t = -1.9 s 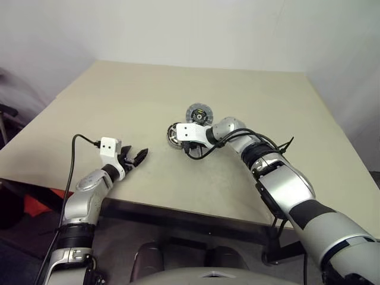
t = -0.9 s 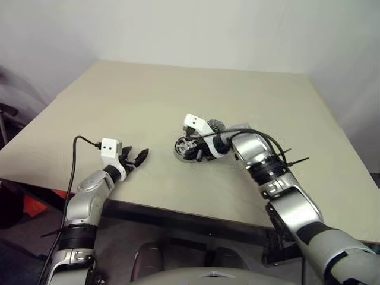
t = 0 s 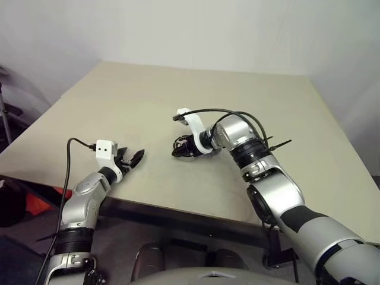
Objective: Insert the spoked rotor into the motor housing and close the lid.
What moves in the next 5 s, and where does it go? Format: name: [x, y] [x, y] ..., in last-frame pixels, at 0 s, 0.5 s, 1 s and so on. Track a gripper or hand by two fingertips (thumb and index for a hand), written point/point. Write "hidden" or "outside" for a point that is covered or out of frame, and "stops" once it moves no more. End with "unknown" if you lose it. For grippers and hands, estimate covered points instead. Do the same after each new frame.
round gray motor lid: [214, 144] [216, 144] [216, 144] [211, 142] [205, 140] [199, 140] [194, 143] [189, 146] [186, 148] stops
left gripper: [144, 149]/[128, 147] [156, 148]/[140, 144] [163, 150]/[148, 145] [159, 149]/[144, 145] [156, 148]/[141, 145] [153, 147]/[138, 143] [155, 146]/[139, 141] [157, 145]/[141, 140] [157, 144]/[141, 139] [155, 147]/[139, 142] [152, 150]/[137, 145]
right gripper: [172, 154]/[175, 150] [178, 106]/[181, 105] [242, 129]/[245, 128] [217, 133]/[220, 131] [191, 137]/[195, 135] [177, 139]/[181, 136] [186, 140]/[193, 134] [195, 141]/[204, 132] [196, 145]/[210, 132] [189, 149]/[202, 134] [181, 152]/[194, 136]

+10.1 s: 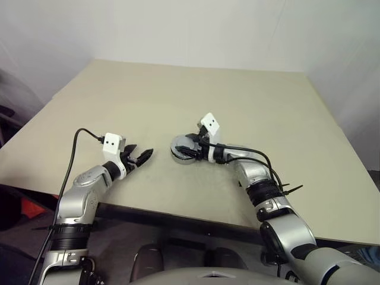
human hand: outside outside outside outside outside [379, 145]/[376, 147] outside outside outside [374, 135]/[371, 136] [356, 124]/[349, 126]

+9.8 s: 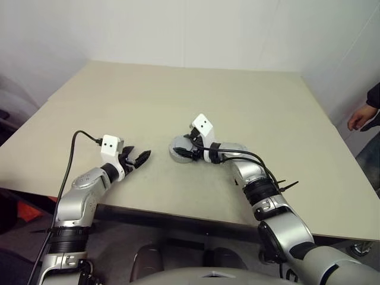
left gripper: [151, 150]/[135, 146] [151, 150]/[135, 146] [151, 151]/[135, 147] [151, 151]/[135, 147] [151, 151]/[135, 147] [151, 151]/[135, 147] [151, 151]/[135, 147] [169, 129]/[153, 130] [175, 129]/[172, 141] [177, 132]/[174, 142] [179, 136]/[175, 144]

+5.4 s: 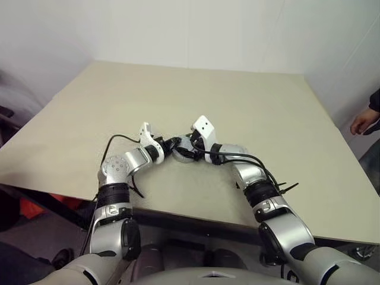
round gray motor housing: [186, 149] [186, 149] [186, 148] [187, 148] [191, 148] [193, 148] [193, 148] [191, 148] [188, 146] [189, 143] [190, 142]
round gray motor lid: [186, 147] [186, 146] [186, 145] [187, 145] [191, 145] [193, 145] [193, 145] [191, 144] [188, 143] [189, 140] [190, 139]
left gripper: [181, 139]/[177, 145] [182, 136]/[177, 142] [183, 132]/[178, 138] [183, 132]/[179, 137] [183, 140]/[179, 145] [184, 140]/[181, 145] [184, 141]/[181, 145] [182, 141]/[179, 145] [178, 140]/[175, 144] [175, 140]/[172, 144] [173, 140]/[171, 144]
right gripper: [175, 148]/[186, 135] [175, 145]/[187, 133] [176, 141]/[188, 131] [177, 130]/[191, 122] [186, 109]/[201, 104] [200, 124]/[212, 125] [203, 140]/[212, 144] [194, 141]/[204, 150] [183, 140]/[194, 152] [182, 138]/[194, 150] [183, 136]/[195, 148]
human hand: [360, 133]/[353, 135] [361, 132]/[355, 134] [363, 131]/[356, 132] [365, 130]/[358, 132] [372, 131]/[367, 132] [379, 128]/[375, 128] outside outside outside outside [379, 135]/[378, 137]

